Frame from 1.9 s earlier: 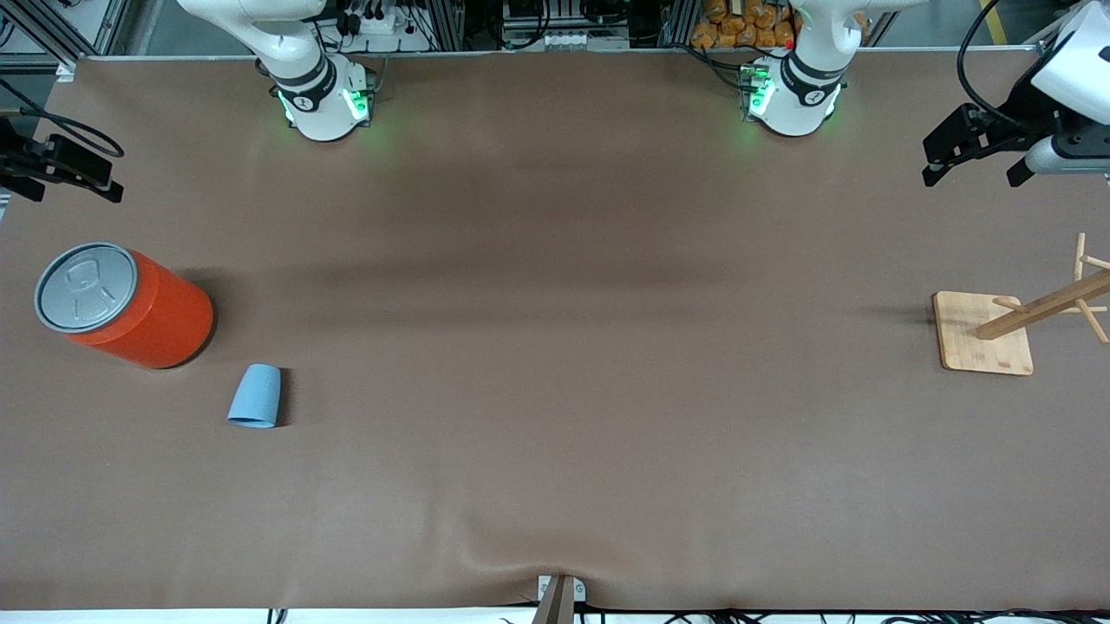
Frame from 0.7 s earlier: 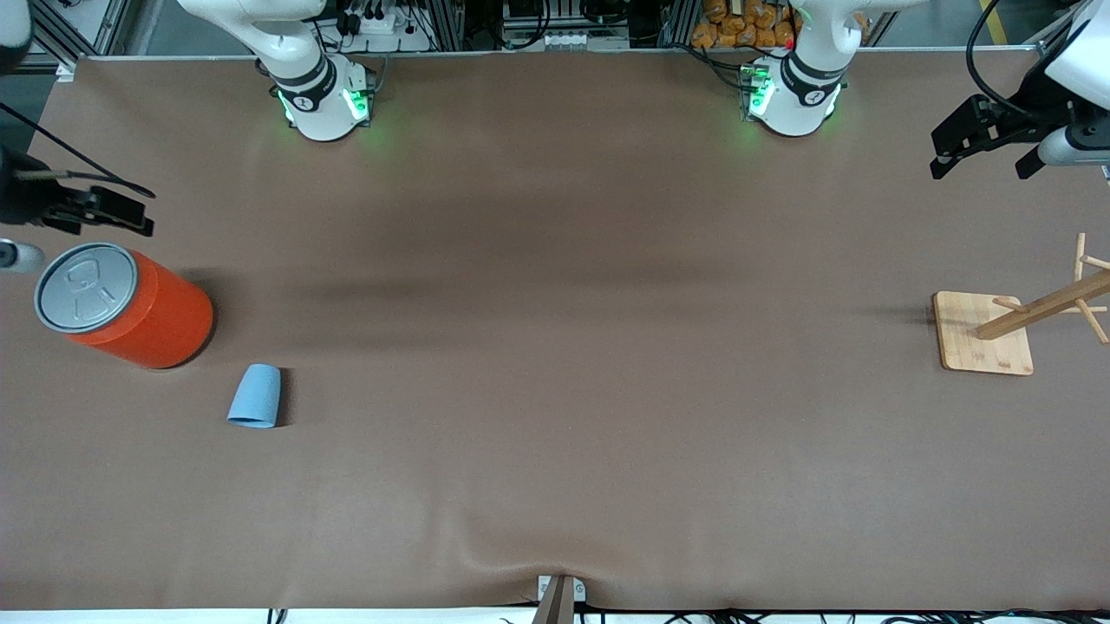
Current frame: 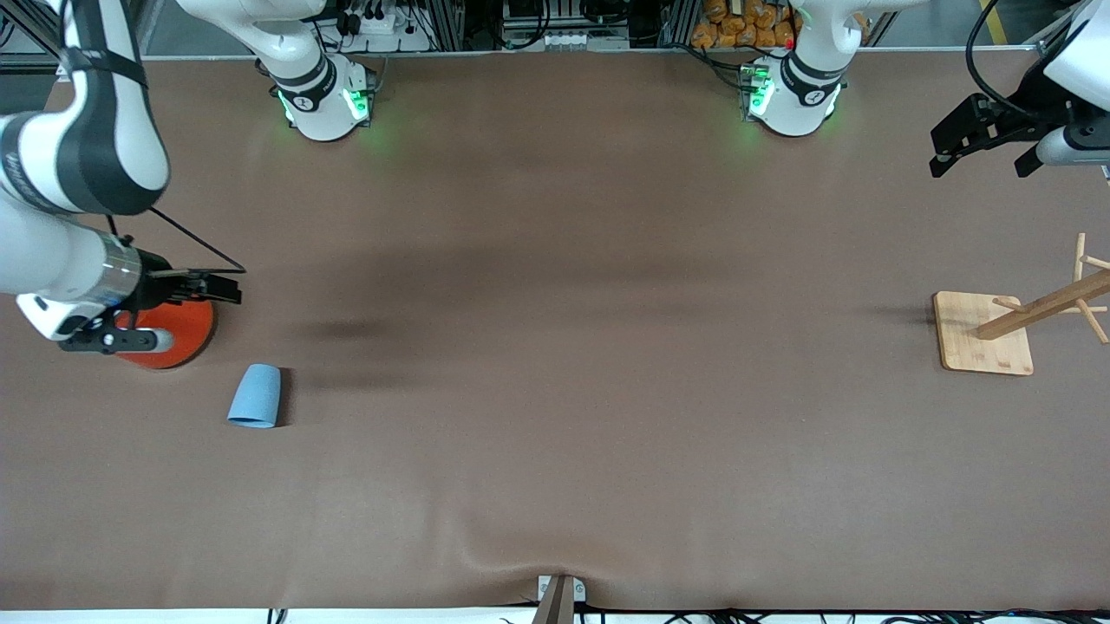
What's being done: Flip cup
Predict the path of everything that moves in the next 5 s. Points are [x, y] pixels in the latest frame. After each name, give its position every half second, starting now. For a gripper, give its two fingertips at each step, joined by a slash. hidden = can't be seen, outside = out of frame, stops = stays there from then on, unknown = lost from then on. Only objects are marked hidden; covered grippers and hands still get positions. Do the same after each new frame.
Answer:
light blue cup: [257, 397] [257, 397] [257, 397] [257, 398] [259, 404] [260, 409] [257, 413] [253, 414] [255, 410] [293, 391] [385, 367]
robot's left gripper: [936, 172]/[1014, 171] [935, 172]/[1014, 171] [933, 172]/[1012, 171] [934, 172]/[1013, 171] [933, 174]/[1011, 174] [930, 179]/[1007, 178] [929, 180]/[1006, 179] [929, 180]/[1006, 179] [926, 180]/[1003, 180] [922, 183]/[999, 183] [916, 187]/[992, 187]
robot's right gripper: [183, 298]/[237, 297] [219, 322]/[269, 319] [243, 354]/[290, 351] [235, 378]/[281, 370] [235, 390]/[280, 378] [229, 402]/[275, 387] [224, 414]/[267, 392] [226, 418]/[261, 396] [228, 416]/[259, 388] [265, 402]/[288, 366] [380, 384]/[393, 343]

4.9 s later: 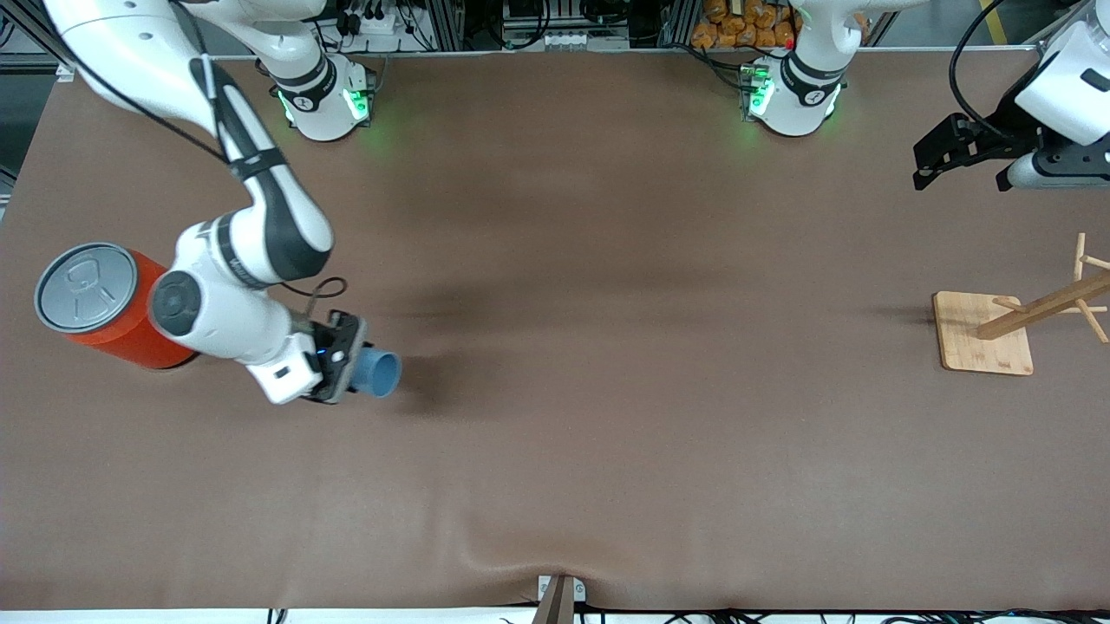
light blue cup: [373, 371] [419, 356] [465, 342] [505, 328] [503, 320] [502, 312] [501, 305] [501, 305] [501, 305] [506, 309] [525, 329]
robot's left gripper: [919, 185]/[996, 185] [889, 193]/[962, 197] [844, 203]/[912, 212] [803, 237]/[863, 248] [722, 261]/[771, 273] [636, 282]/[678, 290] [545, 285]/[582, 286] [520, 282]/[548, 280] [512, 285]/[531, 285] [500, 295]/[511, 294] [514, 323]/[516, 323]
robot's right gripper: [352, 388]/[367, 348] [472, 359]/[477, 321] [499, 352]/[499, 315] [498, 353]/[498, 315] [476, 361]/[480, 314] [380, 352]/[411, 304] [194, 339]/[248, 302] [120, 306]/[181, 275] [105, 243]/[168, 229] [36, 205]/[108, 201] [6, 188]/[78, 190]

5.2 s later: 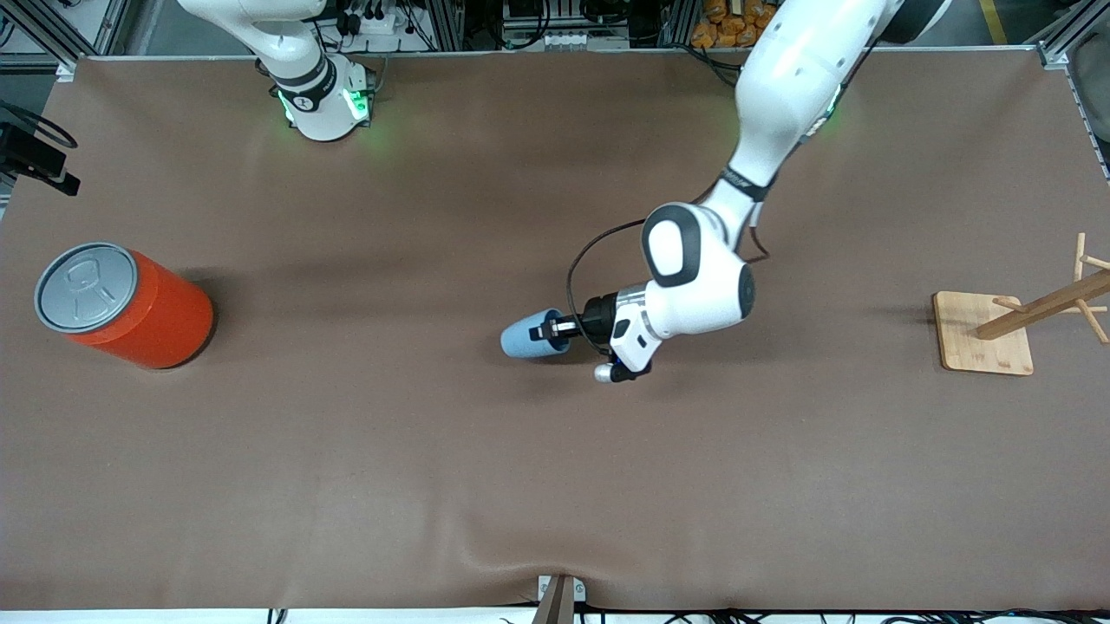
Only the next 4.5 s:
light blue cup: [532, 336] [669, 362] hidden hidden [852, 357] [827, 341] stops
robot's left gripper: [530, 335]/[533, 335] [650, 363]/[652, 363] [772, 373]/[776, 373] [854, 361]/[858, 361] [836, 350]/[839, 350] [812, 334]/[815, 334] [799, 334]/[819, 333] [840, 319]/[901, 315] [905, 236]/[982, 232] [935, 220]/[1013, 221]
robot's right gripper: [2, 187]/[75, 189] [8, 183]/[79, 185] [11, 182]/[81, 183] [15, 169]/[85, 171] [34, 180]/[102, 181] [57, 193]/[123, 189] [43, 188]/[111, 184] [23, 206]/[93, 204] [13, 207]/[83, 207] [31, 203]/[94, 210]

